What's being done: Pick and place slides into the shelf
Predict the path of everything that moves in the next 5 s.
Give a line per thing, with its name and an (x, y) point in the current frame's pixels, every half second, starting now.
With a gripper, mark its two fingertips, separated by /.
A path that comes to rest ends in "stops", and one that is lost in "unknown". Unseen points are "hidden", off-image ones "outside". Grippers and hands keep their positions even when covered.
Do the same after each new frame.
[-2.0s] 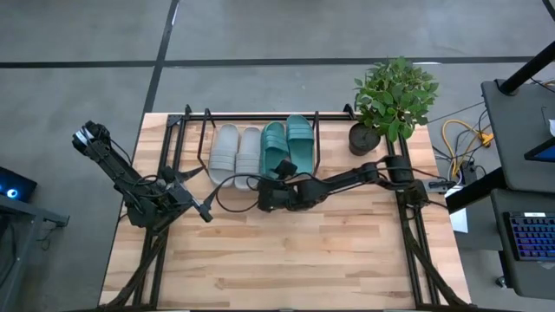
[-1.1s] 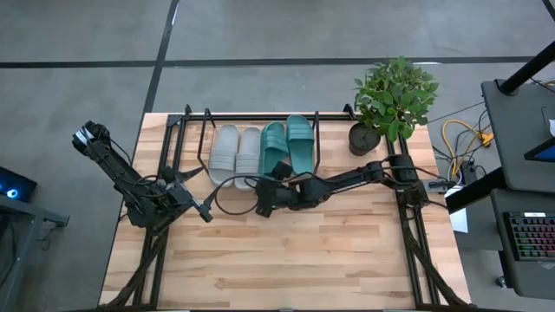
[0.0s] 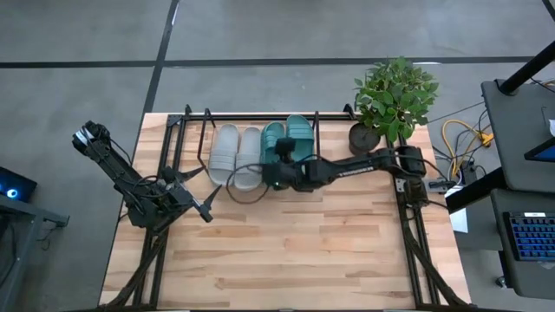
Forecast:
teal slide sandal: (273, 154) (273, 154) (273, 153) (274, 151) (274, 150) (274, 143) (279, 141) stops
robot's right gripper: (272, 162)/(273, 148) (277, 149)/(279, 138) (278, 144)/(278, 143) (278, 141)/(278, 140) (280, 136)/(280, 135) (277, 130)/(277, 130) (278, 129)/(278, 128) (281, 132)/(281, 132) (279, 137)/(279, 135) (278, 146)/(279, 138) (265, 147)/(265, 143)

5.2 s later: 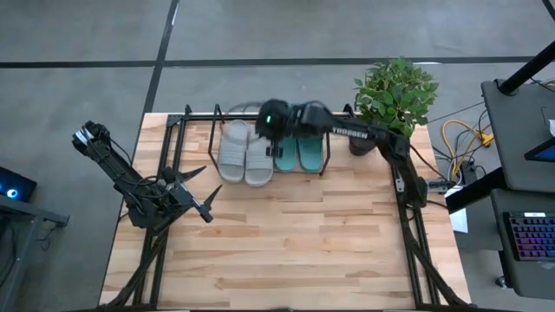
robot's right gripper: (265, 132)/(265, 132) (276, 120)/(276, 120) (278, 126)/(278, 126) (279, 127)/(279, 127) (273, 129)/(273, 128) (272, 143)/(273, 142) (265, 191)/(265, 189) (302, 202)/(302, 201) (303, 168)/(303, 167) (343, 160)/(343, 159) (361, 171)/(361, 170)

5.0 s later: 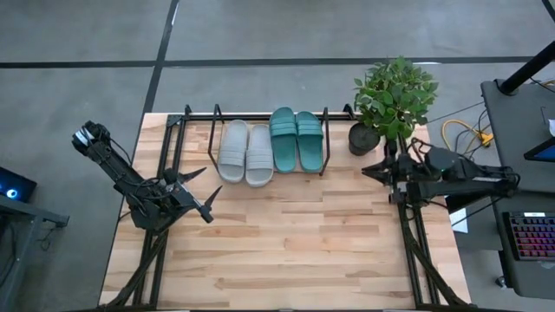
robot's left gripper: (207, 168)/(221, 185) (207, 168)/(221, 185) (207, 168)/(221, 185) (207, 168)/(221, 185) (206, 168)/(221, 185) (208, 170)/(222, 187) (225, 235)/(217, 258) (219, 251)/(216, 257) (218, 203)/(218, 203) (195, 183)/(195, 183) (197, 191)/(197, 191)
robot's right gripper: (361, 171)/(361, 170) (357, 171)/(358, 169) (356, 178)/(356, 176) (351, 182)/(351, 181) stops

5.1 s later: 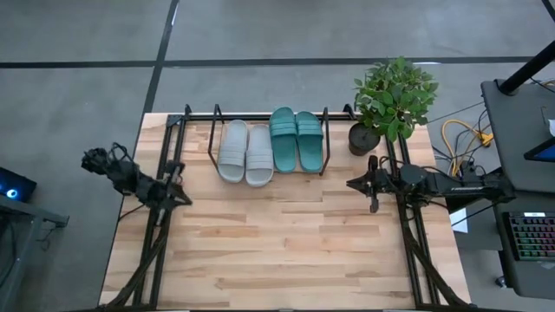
robot's left gripper: (196, 205)/(196, 205) (208, 214)/(208, 214) (217, 191)/(217, 191) (219, 186)/(219, 186) stops

